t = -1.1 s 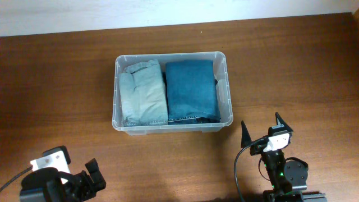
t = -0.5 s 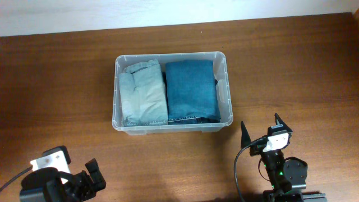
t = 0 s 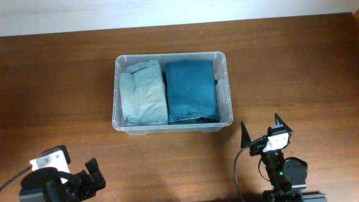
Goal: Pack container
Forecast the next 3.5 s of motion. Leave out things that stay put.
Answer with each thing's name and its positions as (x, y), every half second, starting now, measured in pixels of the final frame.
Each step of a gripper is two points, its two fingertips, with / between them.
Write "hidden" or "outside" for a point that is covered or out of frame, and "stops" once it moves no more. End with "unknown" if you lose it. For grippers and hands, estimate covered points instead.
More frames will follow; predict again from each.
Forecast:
robot's left gripper: (60, 176)/(95, 161) (70, 138)/(103, 130) (81, 130)/(112, 127) (87, 133)/(117, 130) stops

